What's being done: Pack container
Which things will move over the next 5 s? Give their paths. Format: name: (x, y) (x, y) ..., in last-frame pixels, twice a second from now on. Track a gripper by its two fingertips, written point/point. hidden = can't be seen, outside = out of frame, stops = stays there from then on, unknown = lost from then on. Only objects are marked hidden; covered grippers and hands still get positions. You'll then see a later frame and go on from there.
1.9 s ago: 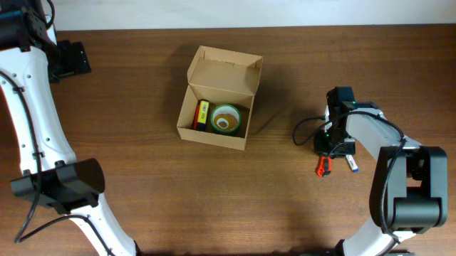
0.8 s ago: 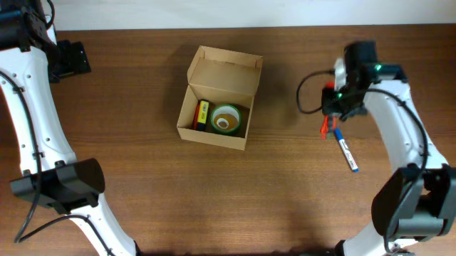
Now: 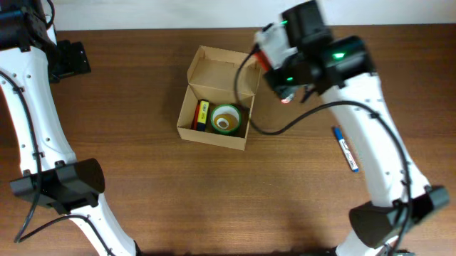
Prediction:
orange utility knife: (273, 75) (253, 91) (232, 106) (216, 121) (216, 129) (215, 132) (214, 133) (213, 134) hidden hidden hidden
robot's right gripper: (272, 76)/(275, 74) (232, 89)/(234, 85) (217, 95)/(218, 91) (217, 121)/(218, 117) (218, 131)/(218, 128) (217, 135)/(217, 132) (216, 139)/(217, 131) (216, 141)/(217, 130) (218, 132)/(220, 119) (216, 116)/(220, 105) (284, 45)/(285, 44)

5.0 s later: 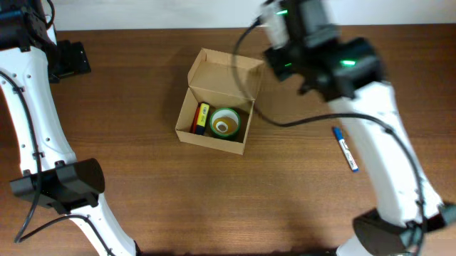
blue and white marker: (346, 149) (346, 149) (346, 149) (346, 149) (346, 149) (346, 149) (346, 149) (343, 151) (332, 141) (317, 82) (284, 94)
robot's right gripper: (284, 45)/(285, 44) (361, 79)/(361, 79) (342, 119)/(342, 119) (334, 128)/(339, 127) (345, 143)/(357, 139) (343, 145)/(359, 140) (338, 155)/(352, 150) (343, 155)/(344, 154) (332, 142)/(333, 142) (315, 85)/(315, 85) (247, 86)/(247, 85)

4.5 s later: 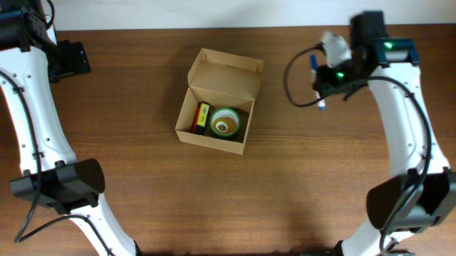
blue and white marker: (317, 82) (284, 94) (251, 105) (218, 117) (210, 129) (210, 137) (212, 142) stops
robot's left gripper: (40, 83)/(83, 71) (40, 83)/(83, 71) (40, 83)/(83, 71) (40, 83)/(83, 71) (40, 83)/(83, 71) (40, 83)/(83, 71) (40, 83)/(83, 71) (40, 83)/(83, 71) (40, 83)/(83, 71) (40, 83)/(83, 71) (63, 65)/(90, 56)
robot's right gripper: (315, 85)/(315, 85) (247, 86)/(247, 85) (224, 104)/(224, 103) (220, 118)/(220, 118) (211, 130)/(211, 130) (217, 142)/(217, 142) (216, 147)/(219, 135) (204, 123)/(208, 110) (235, 60)/(235, 60) (312, 58)/(312, 58) (278, 94)/(278, 94)

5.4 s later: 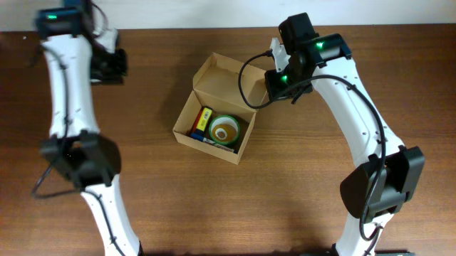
cardboard box with hinged lid: (224, 108) (224, 108) (224, 108) (233, 110) (233, 110) (237, 102) (240, 100) stops
blue and white marker: (212, 143) (212, 143) (214, 143) (221, 145) (224, 145) (235, 141) (242, 138) (249, 136) (253, 134) stops
green tape roll: (224, 130) (224, 130) (225, 130) (233, 132) (235, 132) (243, 126) (247, 123) (251, 120) stops
yellow highlighter: (203, 122) (203, 122) (204, 122) (212, 124) (213, 124) (219, 124) (223, 124) (227, 124) stops
robot's left gripper: (126, 85)/(126, 85) (165, 103)/(165, 103) (183, 123)/(183, 123) (193, 124)/(193, 124) (193, 122)/(193, 122) (194, 120)/(194, 120) (203, 120)/(203, 120) (187, 109)/(187, 109) (195, 80)/(195, 80) (200, 75)/(200, 75) (192, 72)/(192, 72)
robot's right gripper: (273, 94)/(273, 94) (289, 90)/(289, 90) (298, 89)/(298, 89) (299, 95)/(299, 95) (283, 94)/(283, 94) (274, 73)/(274, 73) (278, 63)/(278, 63) (272, 68)/(272, 68) (274, 71)/(274, 71) (294, 69)/(294, 69) (309, 68)/(309, 68)

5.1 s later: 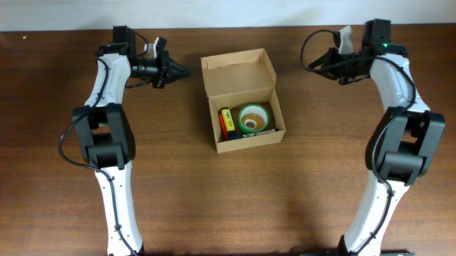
cardboard box with hinged lid: (243, 100) (243, 100) (243, 100) (243, 98) (242, 96) (242, 94) (243, 96) (245, 101) (247, 108) (248, 114) (249, 120)
robot's left gripper: (191, 72)/(191, 72) (204, 78)/(204, 78) (204, 82)/(204, 82) (206, 86)/(206, 86) (213, 76)/(213, 76) (214, 64)/(214, 64) (221, 50)/(221, 50) (224, 68)/(224, 68) (224, 67)/(224, 67) (235, 88)/(235, 88) (229, 103)/(229, 103)
robot's right gripper: (309, 68)/(309, 68) (292, 75)/(292, 75) (273, 76)/(273, 76) (273, 77)/(273, 77) (271, 73)/(271, 73) (272, 56)/(272, 56) (267, 53)/(267, 53) (269, 56)/(269, 56) (271, 60)/(271, 60) (279, 68)/(279, 68) (278, 85)/(278, 85)

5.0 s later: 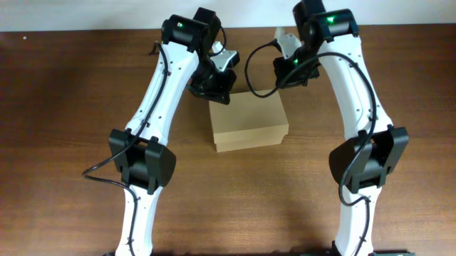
robot's left gripper: (229, 103)/(229, 103) (219, 102)/(219, 102) (211, 116)/(211, 116) (212, 115)/(212, 115) (215, 115)/(215, 115) (216, 116)/(216, 116) (213, 93)/(213, 93) (124, 54)/(127, 54) (77, 62)/(115, 53) stops
robot's right gripper: (278, 85)/(278, 85) (290, 99)/(290, 99) (288, 113)/(288, 113) (281, 122)/(281, 122) (280, 124)/(280, 124) (279, 123)/(279, 123) (275, 87)/(275, 87) (339, 51)/(339, 51) (351, 50)/(384, 54) stops

